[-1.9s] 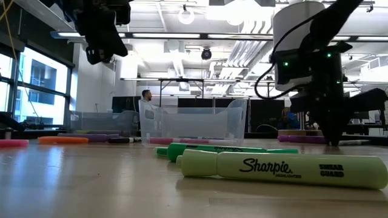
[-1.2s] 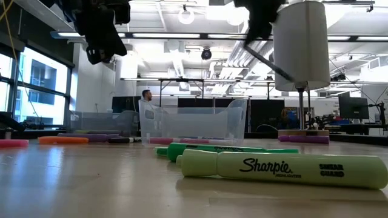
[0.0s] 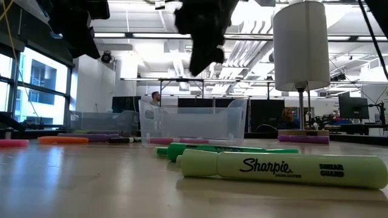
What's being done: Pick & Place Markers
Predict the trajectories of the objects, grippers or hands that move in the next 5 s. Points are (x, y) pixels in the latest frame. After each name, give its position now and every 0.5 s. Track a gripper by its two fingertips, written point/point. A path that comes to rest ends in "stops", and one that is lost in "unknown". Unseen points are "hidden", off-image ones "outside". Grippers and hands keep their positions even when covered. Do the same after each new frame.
purple highlighter: (89, 137) (89, 137) (89, 137) (89, 137) (89, 137) (91, 124) (109, 93) (116, 87) (112, 127) (109, 131) (109, 131)
robot's left gripper: (99, 58)/(99, 57) (115, 74)/(116, 67) (106, 120)/(108, 118) (94, 139)/(95, 140) (93, 145)/(93, 147) (92, 138)/(92, 139) (117, 88)/(116, 87) (116, 88)/(116, 88) (112, 108)/(113, 107) (115, 96)/(118, 92) (114, 72)/(115, 70)
robot's right gripper: (191, 72)/(193, 74) (236, 62)/(236, 62) (274, 52)/(274, 52) (277, 50)/(277, 50) (275, 47)/(275, 47) (271, 48)/(271, 48) (269, 51)/(269, 51) (267, 51)/(267, 51) (266, 50)/(266, 50) (268, 53)/(268, 54) (269, 55)/(269, 55)

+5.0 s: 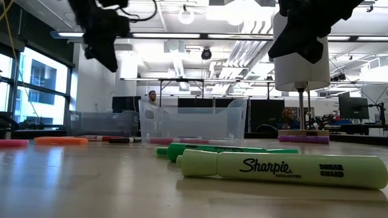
purple highlighter: (304, 139) (304, 139) (304, 139) (304, 139) (304, 139) (305, 139) (292, 116) (257, 67) (247, 46) (236, 24) (230, 11)
robot's left gripper: (114, 72)/(115, 70) (108, 82)/(108, 81) (109, 80)/(109, 80) (107, 79)/(107, 79) (107, 79)/(107, 79) (107, 78)/(107, 78) (119, 74)/(121, 67) (181, 46)/(182, 28) (208, 2)/outside (224, 3)/outside (236, 9)/outside
robot's right gripper: (269, 55)/(269, 55) (308, 116)/(308, 116) (324, 124)/(326, 123) (323, 131)/(325, 130) (315, 140)/(317, 137) (318, 148)/(320, 147) (318, 138)/(319, 137) (245, 52)/(247, 55) (225, 10)/(226, 15) (225, 4)/(226, 9) (226, 9)/(227, 13)

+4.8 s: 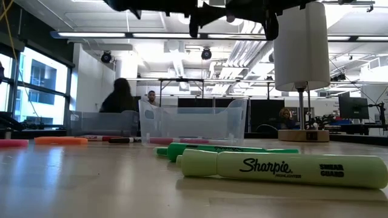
purple highlighter: (230, 11) (231, 11) (231, 12) (220, 14) (157, 52) (107, 108) (97, 129) stops
robot's left gripper: (233, 7)/outside (236, 7)/outside (236, 6)/(237, 1) (233, 17)/(235, 11) (152, 64)/(153, 62) (101, 105)/(101, 106) (101, 102)/(104, 102) (111, 64)/(111, 64) (72, 75)/(72, 75) (67, 65)/(67, 65) (28, 87)/(28, 87)
robot's right gripper: (226, 7)/(227, 11) (226, 8)/(227, 12) (226, 8)/(227, 13) (226, 10)/(229, 22) (229, 19)/(233, 34) (229, 21)/(233, 36) (229, 22)/(234, 37) (240, 41)/(243, 49) (275, 29)/(275, 29) outside (374, 48)/(374, 48)

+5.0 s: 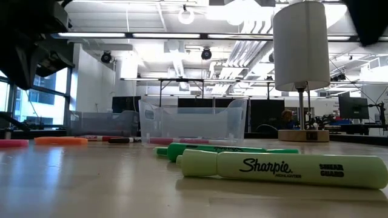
white dry-erase marker: hidden hidden hidden (372, 138) (281, 102) (190, 65) (199, 101) hidden hidden hidden hidden
robot's left gripper: (28, 87)/(28, 87) (32, 75)/(32, 75) (32, 75)/(32, 75) (41, 72)/(41, 72) (71, 83)/(61, 77) (74, 89)/(64, 84) (66, 93)/(54, 89) (34, 108)/(23, 109) (12, 125)/outside (4, 141)/outside outside
robot's right gripper: (374, 48)/(374, 48) outside outside outside (204, 28)/(205, 28) (189, 65)/(189, 65) (199, 102)/(200, 102) (221, 74)/(226, 75) (245, 32)/(252, 36) outside (378, 5)/(377, 13)

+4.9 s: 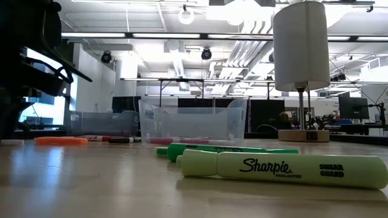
maroon-capped white marker: (6, 142) (4, 142) (10, 126) (67, 140) (72, 140) (75, 139) stops
orange highlighter: (61, 140) (61, 140) (61, 140) (78, 138) (82, 138) stops
robot's left gripper: outside outside (2, 113)/(2, 113) (111, 45)/(111, 45) (179, 62)/(179, 62) (180, 64)/(180, 64) (100, 73)/(100, 73) outside outside outside outside
robot's right gripper: outside outside outside (343, 107)/(344, 114) (316, 107)/(319, 114) (308, 105)/(312, 112) (322, 111)/(324, 118) (324, 109)/(325, 116) (312, 102)/(315, 110) (297, 90)/(301, 99) (296, 89)/(300, 98)

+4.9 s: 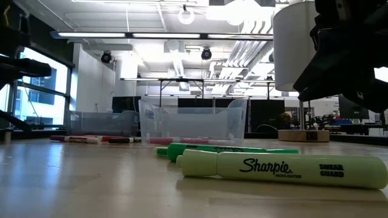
pink highlighter: hidden hidden hidden hidden (97, 71) (132, 74) (182, 82) (190, 97) hidden hidden hidden
robot's left gripper: outside outside outside outside (47, 106)/(43, 106) (160, 68)/(159, 67) (188, 80)/(188, 79) (194, 97)/(195, 96) (188, 90)/(190, 88) (204, 66)/(205, 66) (179, 78)/(179, 78)
robot's right gripper: (296, 89)/(300, 97) (301, 91)/(304, 100) (303, 92)/(307, 101) (305, 92)/(307, 101) (329, 100)/(328, 109) (293, 117)/(293, 117) (262, 124)/(262, 124) (259, 126)/(259, 126) (261, 128)/(261, 128) (265, 127)/(265, 128) (264, 122)/(264, 122)

